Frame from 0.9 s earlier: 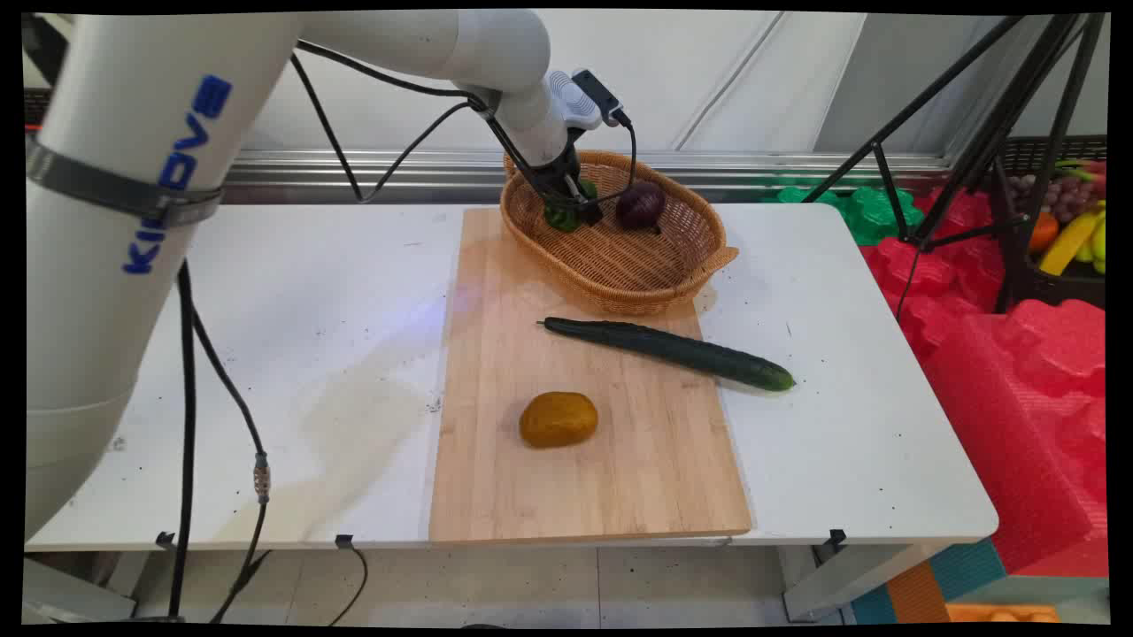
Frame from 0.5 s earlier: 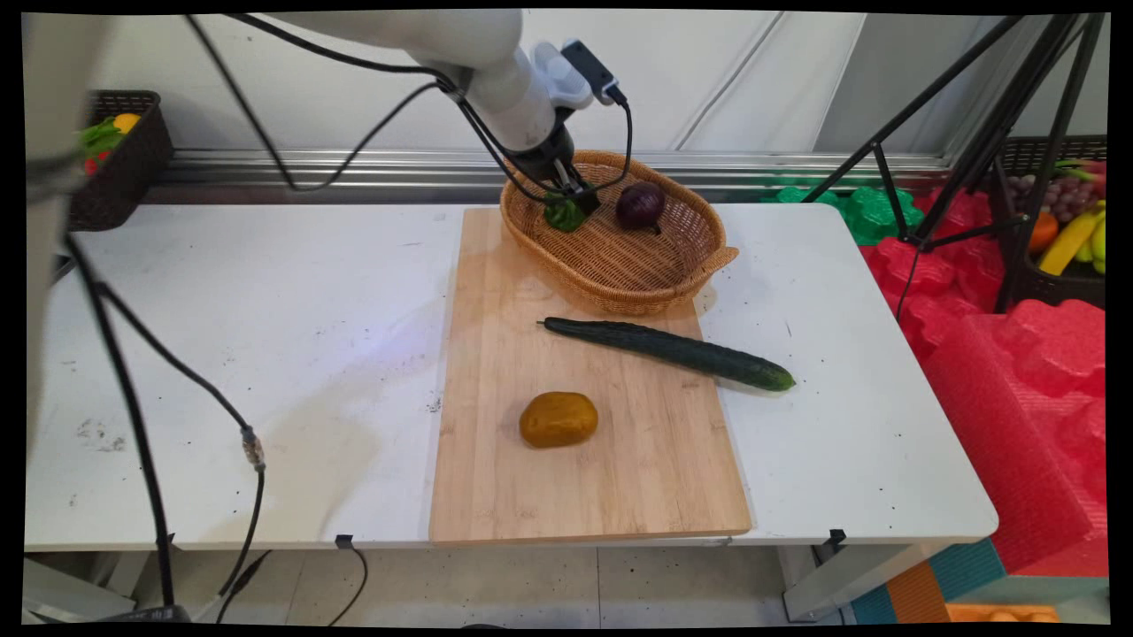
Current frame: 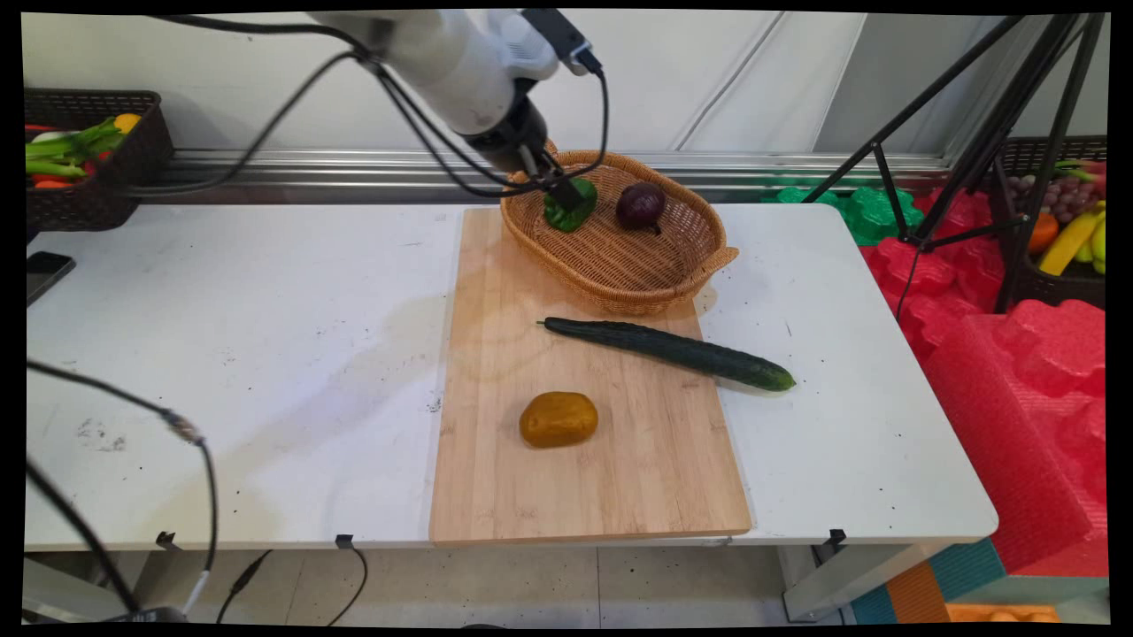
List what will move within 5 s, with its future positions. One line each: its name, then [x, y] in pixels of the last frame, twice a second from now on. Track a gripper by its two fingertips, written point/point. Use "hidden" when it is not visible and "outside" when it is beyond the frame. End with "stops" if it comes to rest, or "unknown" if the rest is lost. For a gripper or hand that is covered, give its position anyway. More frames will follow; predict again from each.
yellow-brown potato: [559, 419] [559, 419] [559, 419] [559, 419] [559, 419] [559, 419] [559, 419] [559, 419] [572, 356] [588, 276] [604, 196]
black two-finger gripper: [577, 205]/[551, 163] [539, 235]/[511, 176] [506, 287]/[482, 214] [486, 341]/[470, 264] [510, 386]/[498, 306] [536, 418]/[526, 339] [555, 444]/[546, 369] [561, 448]/[552, 388] [579, 383]/[565, 329] [601, 302]/[581, 252] [623, 221]/[597, 175]

